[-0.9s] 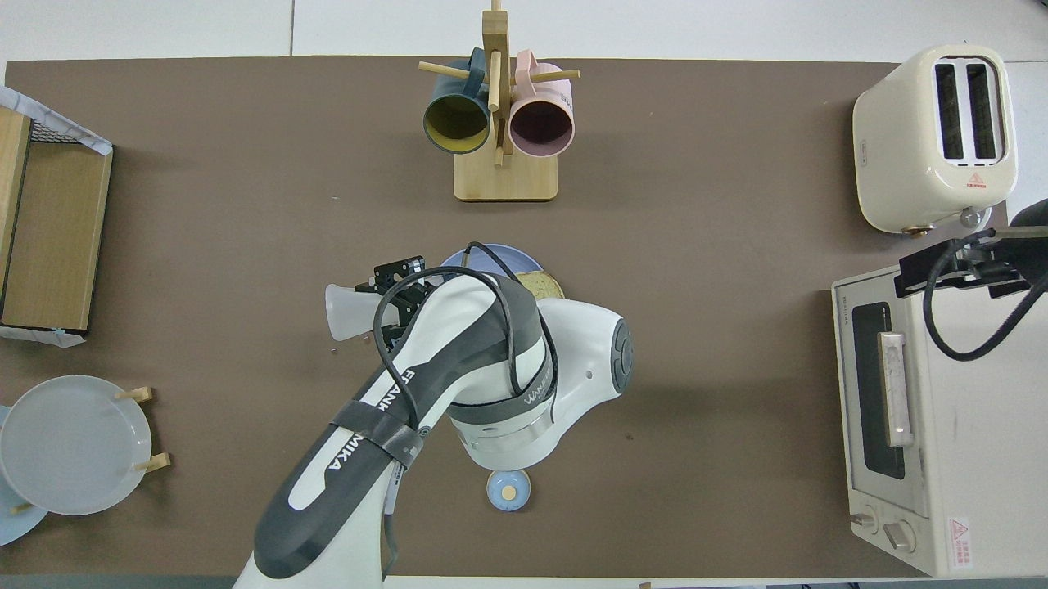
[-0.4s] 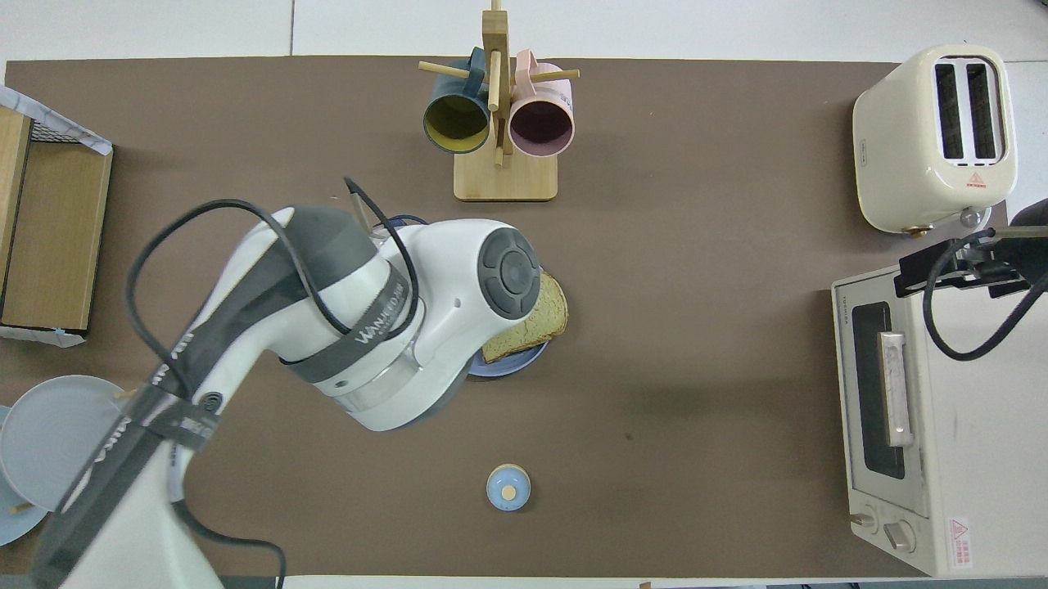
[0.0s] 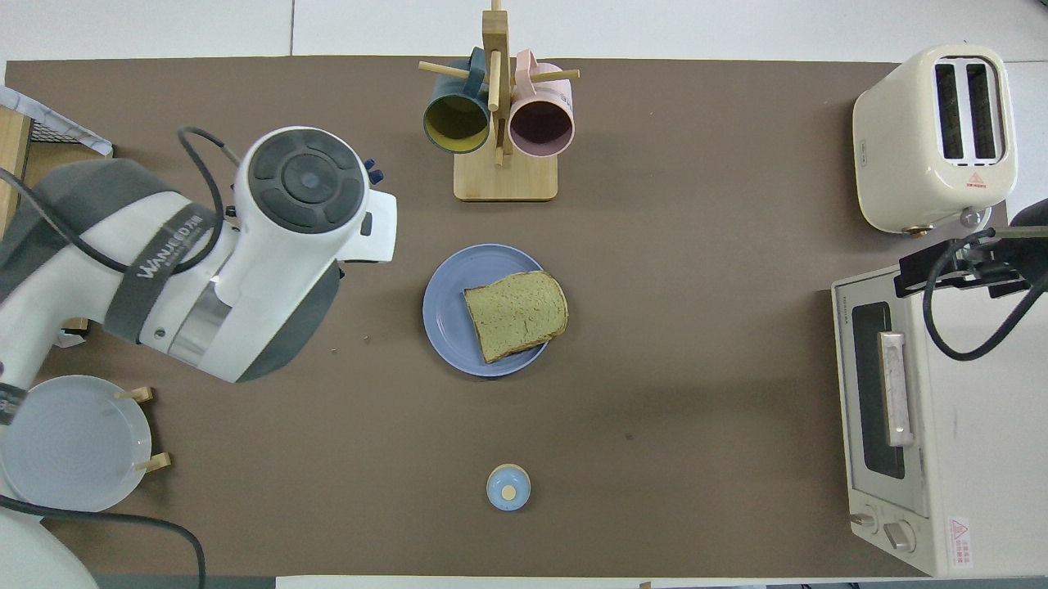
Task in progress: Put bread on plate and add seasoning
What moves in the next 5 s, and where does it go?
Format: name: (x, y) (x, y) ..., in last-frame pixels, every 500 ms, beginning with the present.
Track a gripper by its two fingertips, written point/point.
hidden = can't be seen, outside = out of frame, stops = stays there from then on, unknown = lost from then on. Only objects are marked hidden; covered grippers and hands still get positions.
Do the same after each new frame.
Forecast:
seasoning bottle with blue cap: (334, 203) (281, 171) (285, 180) (297, 198) (317, 213) (323, 219) stops
robot's left gripper: (296, 253)/(269, 224) (295, 200)/(261, 182) (318, 194)/(284, 188) (327, 211)/(296, 208) (348, 221)/(319, 217) (348, 221)/(320, 217) (347, 221)/(320, 217) (358, 228)/(302, 220) (356, 239)/(301, 231) (348, 261)/(291, 253) (357, 293)/(299, 282)

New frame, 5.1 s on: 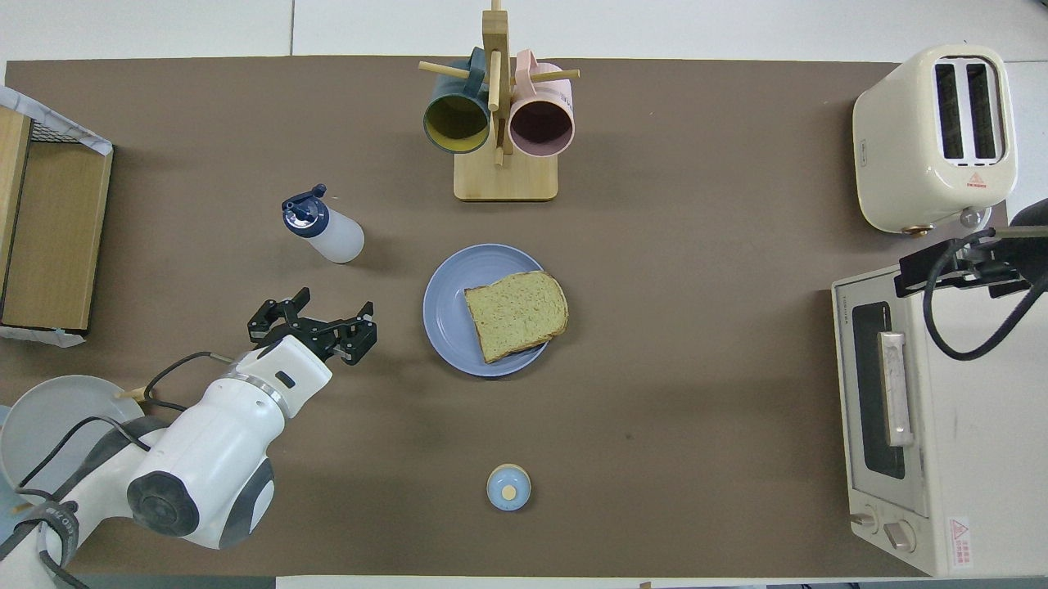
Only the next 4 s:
robot's left gripper: (364, 301)/(306, 289) (389, 337)/(326, 320) (355, 337)/(282, 323) (299, 311)/(218, 305) (212, 237)/(121, 245) (152, 227)/(61, 244) (172, 252)/(85, 262) (198, 260)/(113, 270) (205, 260)/(121, 268)

